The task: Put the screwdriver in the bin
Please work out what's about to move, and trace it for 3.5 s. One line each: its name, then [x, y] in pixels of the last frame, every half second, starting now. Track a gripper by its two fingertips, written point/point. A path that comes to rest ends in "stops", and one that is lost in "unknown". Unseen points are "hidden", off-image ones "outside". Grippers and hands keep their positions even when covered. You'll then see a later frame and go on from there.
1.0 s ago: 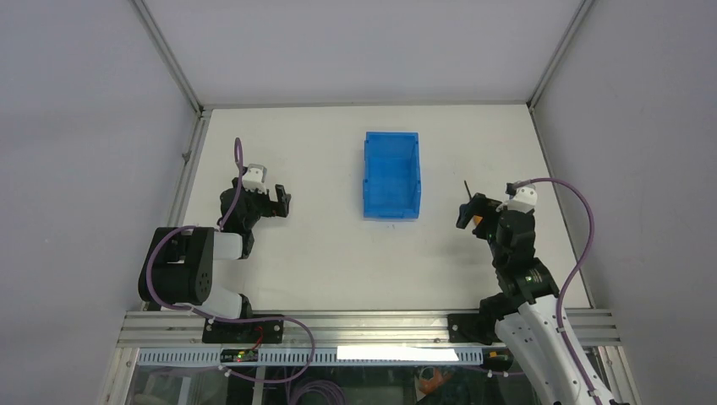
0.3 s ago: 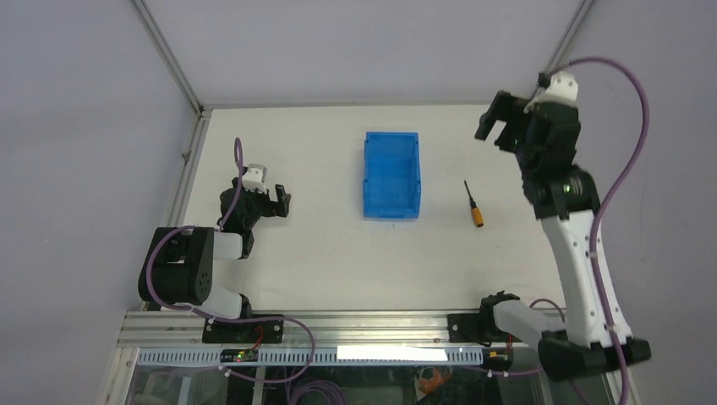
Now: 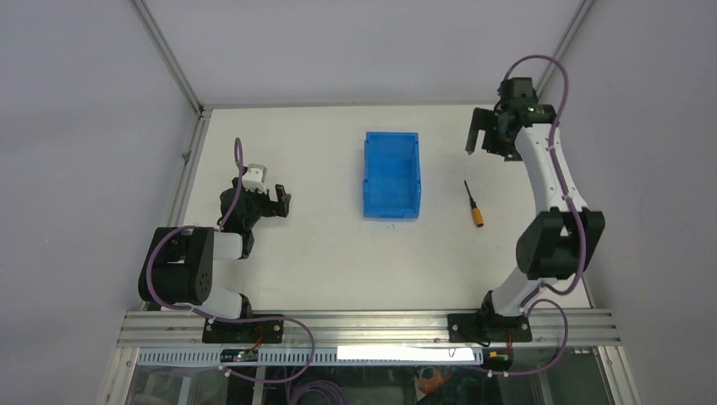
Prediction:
orange-handled screwdriver: [474, 205] [475, 204] [473, 192] [446, 153] [408, 174] [394, 182] stops
robot's right gripper: [471, 151]/[505, 157] [466, 212]/[483, 215] [480, 199]/[482, 199] [427, 153]/[431, 153] [389, 180]/[393, 180] [388, 188]/[398, 187] [382, 153]/[414, 152] [439, 159]/[471, 164]

